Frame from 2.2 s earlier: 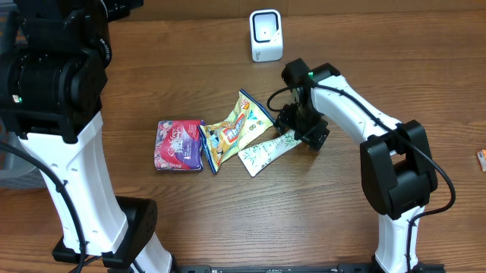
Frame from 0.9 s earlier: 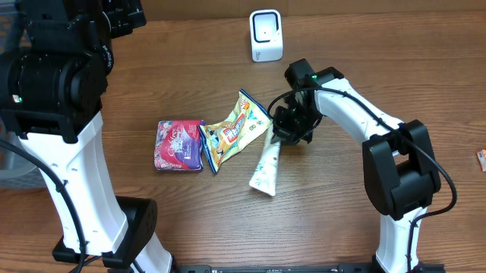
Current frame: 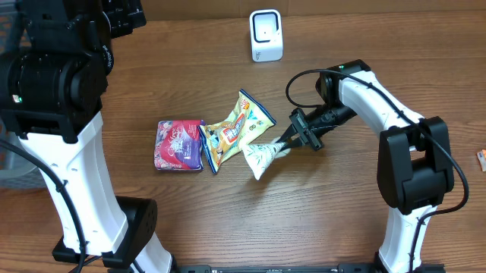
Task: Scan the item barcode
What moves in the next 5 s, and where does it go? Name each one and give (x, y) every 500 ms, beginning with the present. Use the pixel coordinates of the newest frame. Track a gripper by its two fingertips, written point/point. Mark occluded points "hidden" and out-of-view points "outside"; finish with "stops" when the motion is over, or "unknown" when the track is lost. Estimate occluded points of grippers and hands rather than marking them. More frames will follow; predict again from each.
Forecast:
white tube with gold cap: (267, 155) (276, 181) (279, 194) (280, 194) (280, 194) (280, 194) (284, 186) (289, 157) (274, 131) (258, 128) (250, 122)
robot's right gripper: (276, 152)/(277, 153) (290, 168)/(297, 175) (287, 161)/(318, 181) (300, 151)/(332, 168) (304, 163)/(334, 181) (297, 163)/(310, 173) (299, 163)/(311, 171) (301, 113)/(315, 118) (277, 96)/(292, 100) (260, 99)/(271, 96) (247, 95)/(249, 84)

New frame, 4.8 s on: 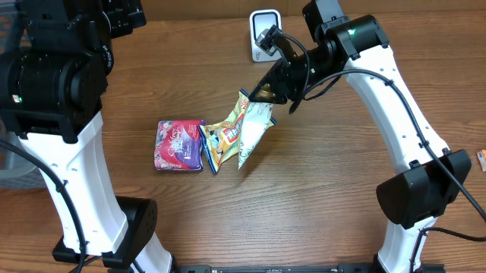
white tube with gold cap: (254, 127) (243, 114) (242, 127) (242, 139) (249, 156) (251, 152) (251, 152) (251, 152) (255, 152) (261, 154) (268, 155)
robot's right gripper: (252, 98)/(257, 90) (241, 94)/(239, 81) (239, 108)/(235, 96) (240, 117)/(237, 107) (248, 124)/(241, 102) (277, 92)/(285, 97) (260, 137)/(292, 153) (236, 150)/(265, 168) (249, 155)/(271, 173) (250, 163)/(263, 170) (260, 168)/(275, 161)

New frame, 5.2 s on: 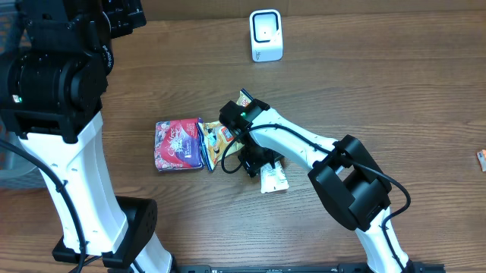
white tube with gold cap: (270, 155) (270, 155) (270, 155) (270, 155) (270, 155) (270, 155) (270, 155) (270, 155) (267, 153) (270, 159) (276, 130)
robot's right gripper: (261, 172)/(285, 155) (242, 146)/(280, 135) (273, 134)/(297, 167) (274, 129)/(309, 147) (263, 163)/(297, 154) (259, 171)/(286, 159) (257, 168)/(281, 157) (271, 170)/(276, 168) (268, 168)/(269, 168) (272, 172)/(273, 171) (273, 161)/(273, 161)

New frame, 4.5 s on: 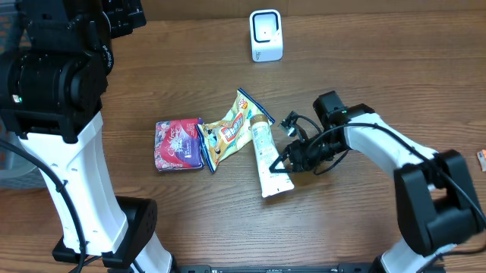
white tube with gold cap: (270, 159) (276, 130) (282, 101) (289, 73) (301, 32) (300, 19) (285, 21) (284, 25) (284, 29) (286, 30) (363, 45)
robot's right gripper: (272, 172)/(273, 171) (273, 161)/(273, 161) (274, 157)/(274, 157) (287, 91)/(287, 91) (298, 52)/(298, 52) (308, 33)/(308, 33) (299, 31)/(299, 30) (296, 41)/(296, 41) (300, 39)/(300, 39) (303, 41)/(303, 41) (369, 77)/(369, 77)

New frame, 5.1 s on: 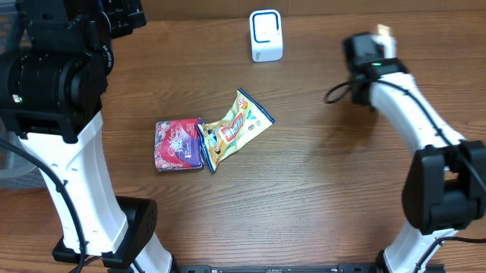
white tube with gold cap: (382, 50) (444, 133) (458, 140) (473, 146) stops
yellow snack bag: (233, 130) (233, 130) (233, 130) (233, 130) (233, 130) (233, 130) (230, 132) (243, 140) (268, 142) (290, 155) (306, 169)
robot's right gripper: (383, 90)/(383, 90) (452, 140)/(452, 141) (446, 127)/(471, 157) (344, 71)/(377, 93) (237, 111)/(270, 124) (232, 111)/(257, 124) (234, 124)/(241, 127) (246, 137)/(246, 137) (278, 145)/(278, 145) (304, 164)/(304, 164) (309, 154)/(317, 171)

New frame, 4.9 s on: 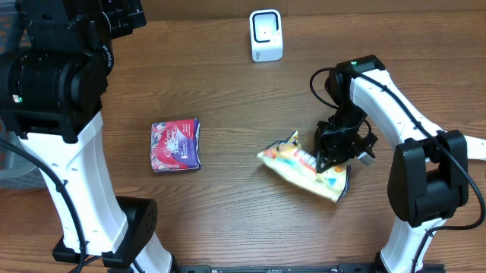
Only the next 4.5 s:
yellow snack bag: (306, 167) (305, 176) (303, 185) (303, 187) (300, 189) (253, 186) (220, 152) (218, 133) (217, 139) (215, 142)
robot's right gripper: (317, 165)/(320, 173) (294, 122)/(324, 143) (289, 137)/(329, 127) (269, 188)/(298, 165) (281, 185)/(296, 174) (262, 190)/(262, 190) (226, 129)/(226, 129) (224, 126)/(224, 126) (220, 133)/(220, 133) (233, 133)/(229, 126)

